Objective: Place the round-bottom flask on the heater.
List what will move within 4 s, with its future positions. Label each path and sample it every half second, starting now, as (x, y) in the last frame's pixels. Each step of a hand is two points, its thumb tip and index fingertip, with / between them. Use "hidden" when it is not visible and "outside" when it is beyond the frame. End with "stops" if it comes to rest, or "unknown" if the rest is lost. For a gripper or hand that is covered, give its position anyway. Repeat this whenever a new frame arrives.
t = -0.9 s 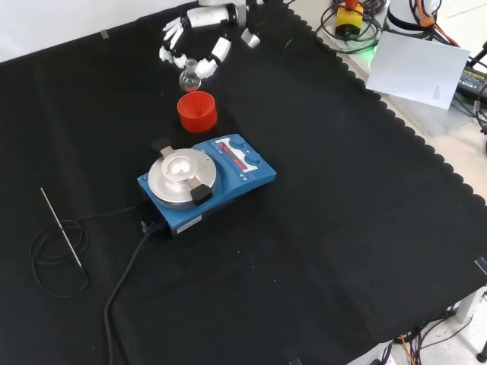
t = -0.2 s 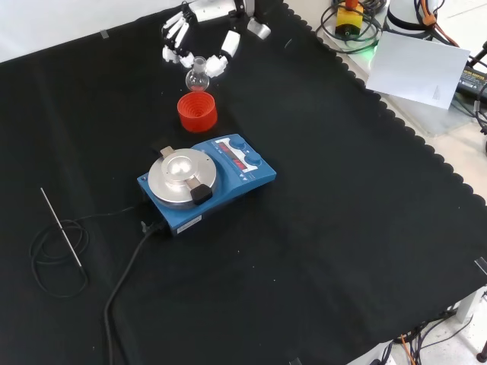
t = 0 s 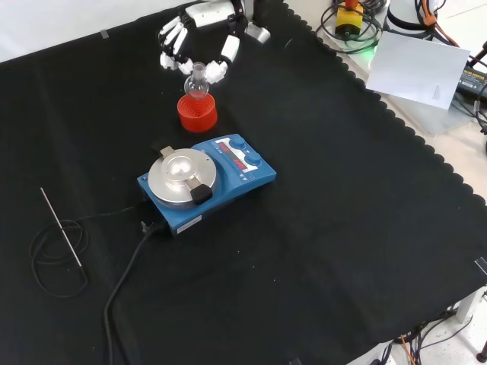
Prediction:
clear glass round-bottom flask: (197, 83) (193, 96) (186, 124) (185, 134) (183, 143) (181, 153) (182, 156) (180, 159) (180, 161)
white five-fingered robot hand: (208, 76)/(190, 70) (204, 89)/(186, 82) (199, 116)/(179, 112) (196, 126)/(177, 122) (194, 135)/(175, 132) (191, 144)/(173, 142) (193, 148)/(174, 146) (191, 151)/(173, 149) (187, 151)/(167, 153)

